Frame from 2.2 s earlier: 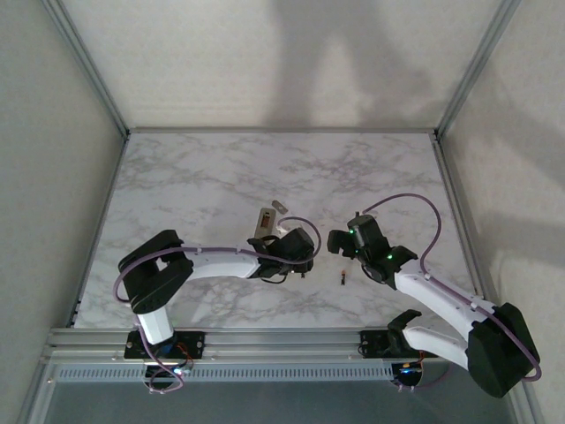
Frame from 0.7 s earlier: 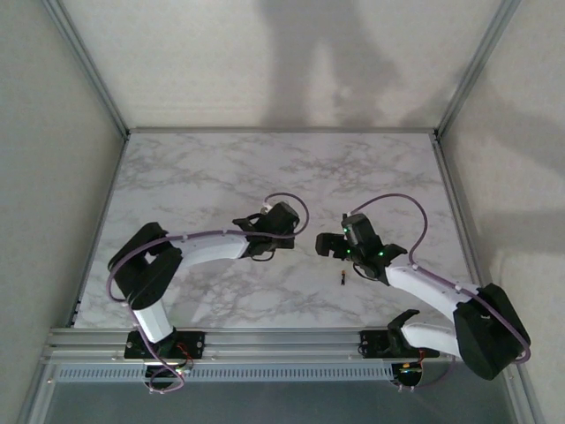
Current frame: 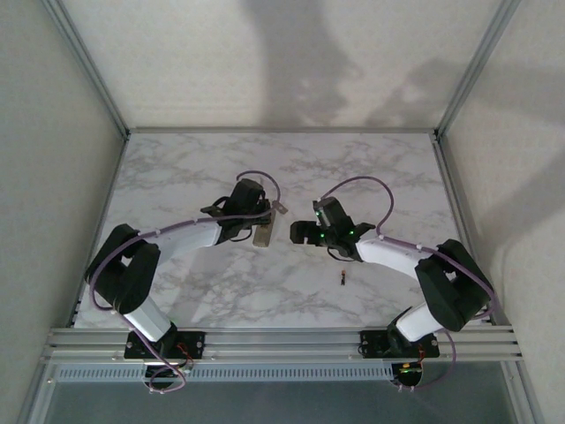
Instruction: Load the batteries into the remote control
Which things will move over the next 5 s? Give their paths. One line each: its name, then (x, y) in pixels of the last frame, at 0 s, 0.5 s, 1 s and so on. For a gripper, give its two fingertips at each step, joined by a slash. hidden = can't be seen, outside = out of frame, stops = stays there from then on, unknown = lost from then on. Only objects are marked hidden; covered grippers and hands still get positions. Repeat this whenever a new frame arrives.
black and copper battery: hidden hidden hidden hidden (290, 237) (290, 237) (289, 236) (287, 235) (284, 232) (279, 228) (274, 223)
robot's left gripper: (264, 208)/(266, 208) (290, 229)/(292, 229) (289, 231)/(297, 231) (256, 210)/(264, 208) (238, 227)/(247, 224) (249, 233)/(258, 230) (252, 222)/(261, 220) (251, 226)/(260, 224) stops
robot's right gripper: (295, 232)/(320, 233) (312, 226)/(338, 230) (316, 230)/(340, 235) (300, 227)/(312, 229) (290, 228)/(298, 229) (288, 232)/(291, 233) (289, 230)/(290, 230) (287, 230)/(288, 230) (285, 229)/(287, 229) (285, 229)/(286, 229) (276, 217)/(277, 217)

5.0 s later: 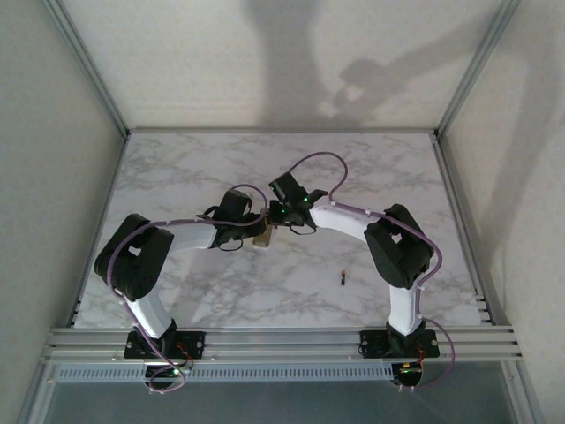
robot's right gripper: (275, 217)/(277, 217) (271, 212)/(272, 212) (269, 211)/(270, 211) (267, 209)/(268, 209) (268, 211)/(269, 211) (267, 210)/(268, 210) (267, 212)/(269, 212) (265, 215)/(267, 215) (265, 215)/(269, 216) (265, 215)/(272, 215) (264, 215)/(278, 218)

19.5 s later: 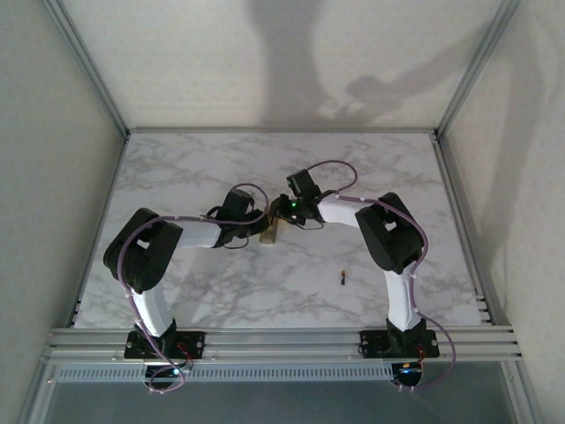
beige remote control: (269, 224) (270, 224) (270, 224) (271, 223) (271, 223) (271, 223) (271, 223) (276, 227) (283, 233) (287, 238) (288, 238)
black and copper battery: (270, 219) (271, 218) (272, 218) (272, 217) (272, 217) hidden hidden hidden hidden hidden (296, 237)
robot's left gripper: (262, 223)/(266, 222) (262, 224)/(268, 222) (259, 224)/(269, 221) (254, 224)/(267, 220) (244, 208)/(270, 201) (244, 215)/(270, 208) (258, 213)/(285, 210) (270, 211)/(297, 210) (289, 221)/(315, 224) (289, 227)/(316, 229) (280, 247)/(307, 247)
robot's right gripper: (273, 213)/(279, 216) (279, 203)/(292, 207) (303, 223)/(319, 227) (314, 230)/(331, 234) (335, 248)/(348, 252) (342, 262)/(355, 266) (341, 258)/(355, 262) (342, 257)/(357, 261) (343, 258)/(359, 262) (342, 259)/(358, 263) (338, 257)/(353, 261)

